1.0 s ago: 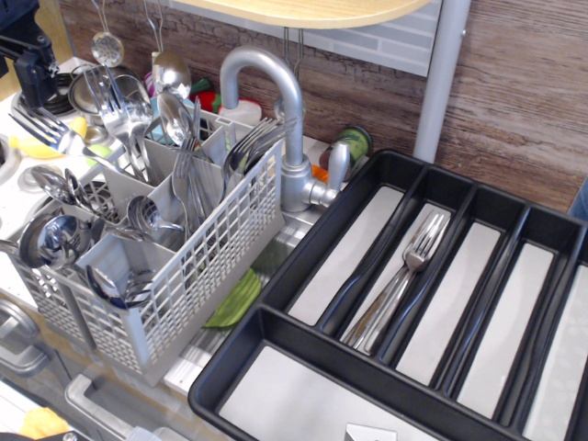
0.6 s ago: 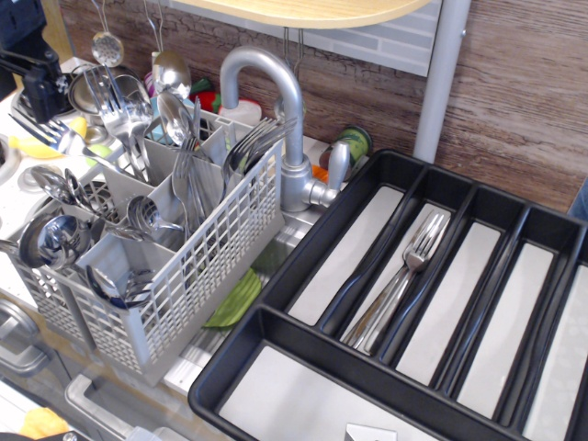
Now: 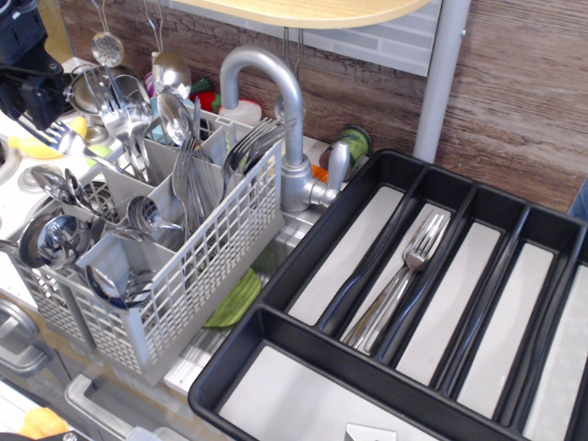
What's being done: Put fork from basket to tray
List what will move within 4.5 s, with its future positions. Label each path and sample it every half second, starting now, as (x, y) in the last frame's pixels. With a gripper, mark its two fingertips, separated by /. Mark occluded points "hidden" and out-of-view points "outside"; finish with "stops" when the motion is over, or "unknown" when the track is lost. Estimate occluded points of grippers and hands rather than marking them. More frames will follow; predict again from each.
large silver fork: (85, 152) (90, 153) (83, 122) (78, 73) (136, 60) (232, 109) (299, 167) (332, 181) (339, 206) (335, 223)
black robot gripper: (11, 118)/(43, 130) (23, 124)/(36, 129) (19, 71)/(29, 73) outside outside (242, 17)/(252, 19) (296, 73)/(310, 77) (325, 85)/(338, 89) (329, 123)/(343, 128) (326, 146)/(340, 151)

